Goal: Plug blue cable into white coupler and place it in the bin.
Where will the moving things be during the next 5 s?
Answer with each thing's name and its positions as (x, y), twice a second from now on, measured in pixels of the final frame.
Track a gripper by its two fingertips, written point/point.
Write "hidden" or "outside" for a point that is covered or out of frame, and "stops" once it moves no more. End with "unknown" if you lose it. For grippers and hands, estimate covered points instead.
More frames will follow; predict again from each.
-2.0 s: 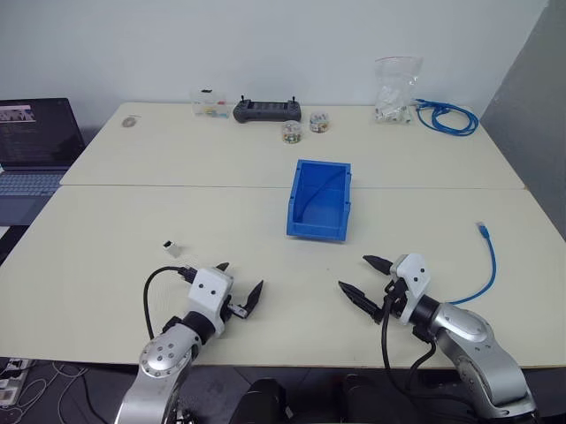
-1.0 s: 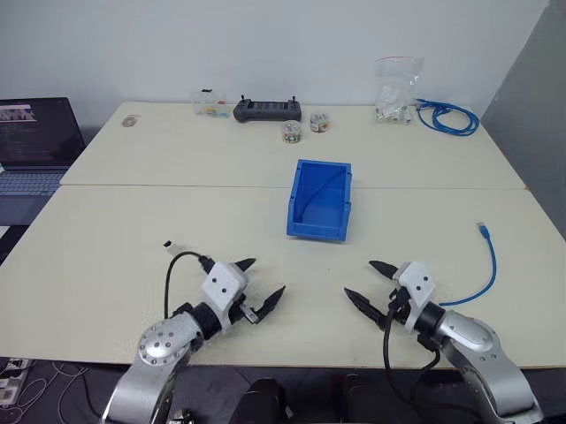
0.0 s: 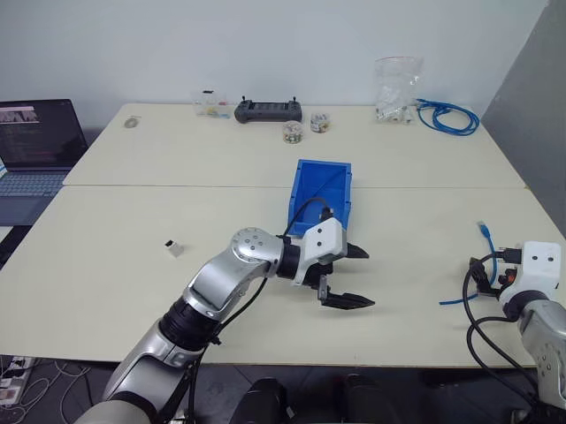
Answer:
short blue network cable: (492, 276) (492, 276) (460, 274) (392, 269) (328, 264) (317, 267) (317, 267) (317, 267) (317, 270) (350, 263) (398, 227)
left gripper: (370, 256)/(376, 303) (380, 257)/(384, 304) (346, 263)/(353, 307) (275, 276)/(289, 315) (209, 288)/(229, 322) (211, 269)/(231, 303) (229, 259)/(243, 290) (248, 258)/(255, 284) (253, 271)/(256, 280) (283, 270)/(285, 277) (310, 253)/(312, 259)
right gripper: (504, 269)/(471, 260) (499, 262)/(480, 258) (458, 259)/(452, 262) (382, 258)/(378, 261) (310, 256)/(308, 261) (303, 250)/(301, 265) (315, 247)/(311, 275) (334, 260)/(327, 290) (338, 261)/(331, 294) (337, 262)/(329, 296) (335, 267)/(327, 297)

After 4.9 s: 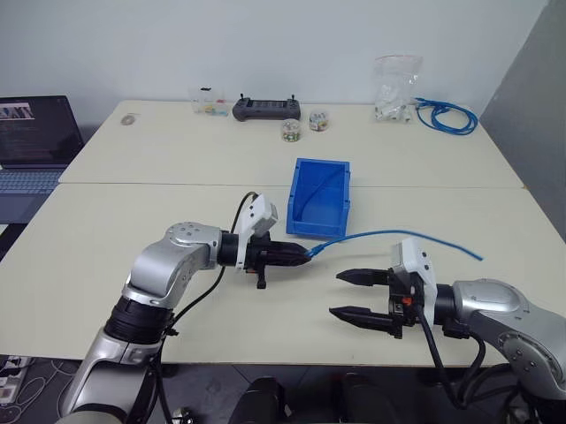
short blue network cable: (394, 231) (409, 215) (413, 206) (414, 204) (407, 208) (409, 204) (411, 198) (410, 193) (409, 190) (408, 191) (411, 196)
left gripper: (309, 252)/(311, 259) (314, 255)/(316, 260) (315, 252)/(316, 257) (316, 254)/(317, 258) (309, 249)/(314, 262) (267, 245)/(287, 267) (169, 273)/(222, 276) (145, 272)/(197, 261) (145, 261)/(186, 244) (154, 256)/(180, 244) (180, 258)/(195, 252)
right gripper: (336, 276)/(329, 309) (332, 245)/(322, 264) (319, 237)/(311, 251) (315, 238)/(313, 244) (310, 243)/(308, 248) (319, 235)/(317, 239) (326, 229)/(324, 233) (326, 226)/(325, 230) (325, 223)/(324, 228) (324, 224)/(323, 228) (327, 229)/(325, 233)

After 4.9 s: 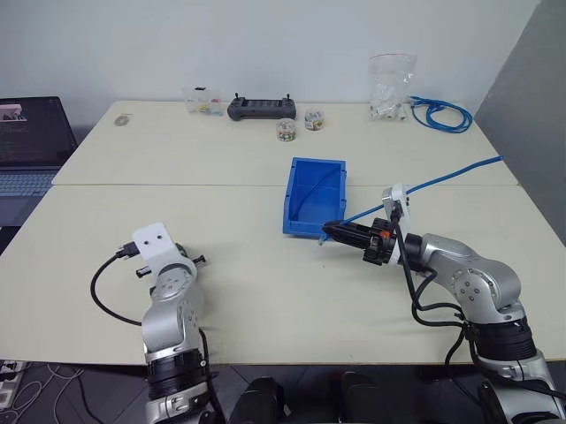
short blue network cable: (408, 192) (423, 214) (409, 222) (377, 228) (365, 232) (356, 231) (354, 231) (350, 229) (346, 227) (350, 224) (354, 220)
left gripper: (159, 255)/(176, 246) (263, 270)/(273, 279) (307, 277)/(315, 294) (310, 277)/(317, 295) (308, 278)/(316, 295) (306, 279)/(313, 296) (304, 279)/(311, 296) (303, 280)/(310, 296) (301, 279)/(308, 297) (295, 273)/(302, 295) (288, 267)/(295, 294)
right gripper: (324, 224)/(322, 229) (338, 246)/(336, 252) (330, 255)/(327, 262) (313, 260)/(311, 267) (309, 265)/(307, 272) (303, 265)/(302, 273) (302, 267)/(300, 275) (300, 267)/(299, 276) (299, 267)/(297, 275) (299, 262)/(297, 270) (298, 257)/(297, 265)

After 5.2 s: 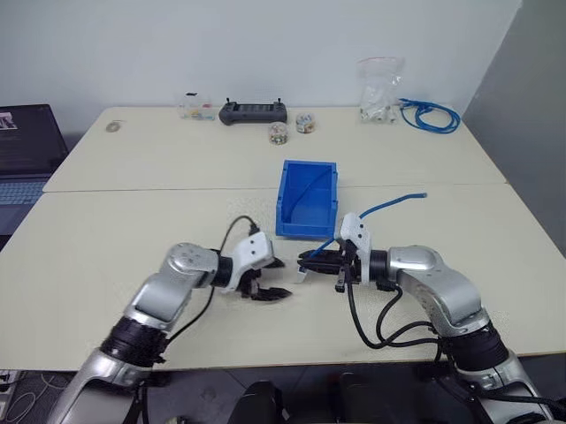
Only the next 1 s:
short blue network cable: (356, 219) (354, 201) (348, 183)
white coupler: (301, 275) (300, 248) (301, 218)
left gripper: (286, 265)/(293, 293) (273, 234)/(285, 267) (269, 211)/(283, 245)
right gripper: (298, 255)/(297, 262) (322, 221)/(316, 233) (354, 185)/(342, 205)

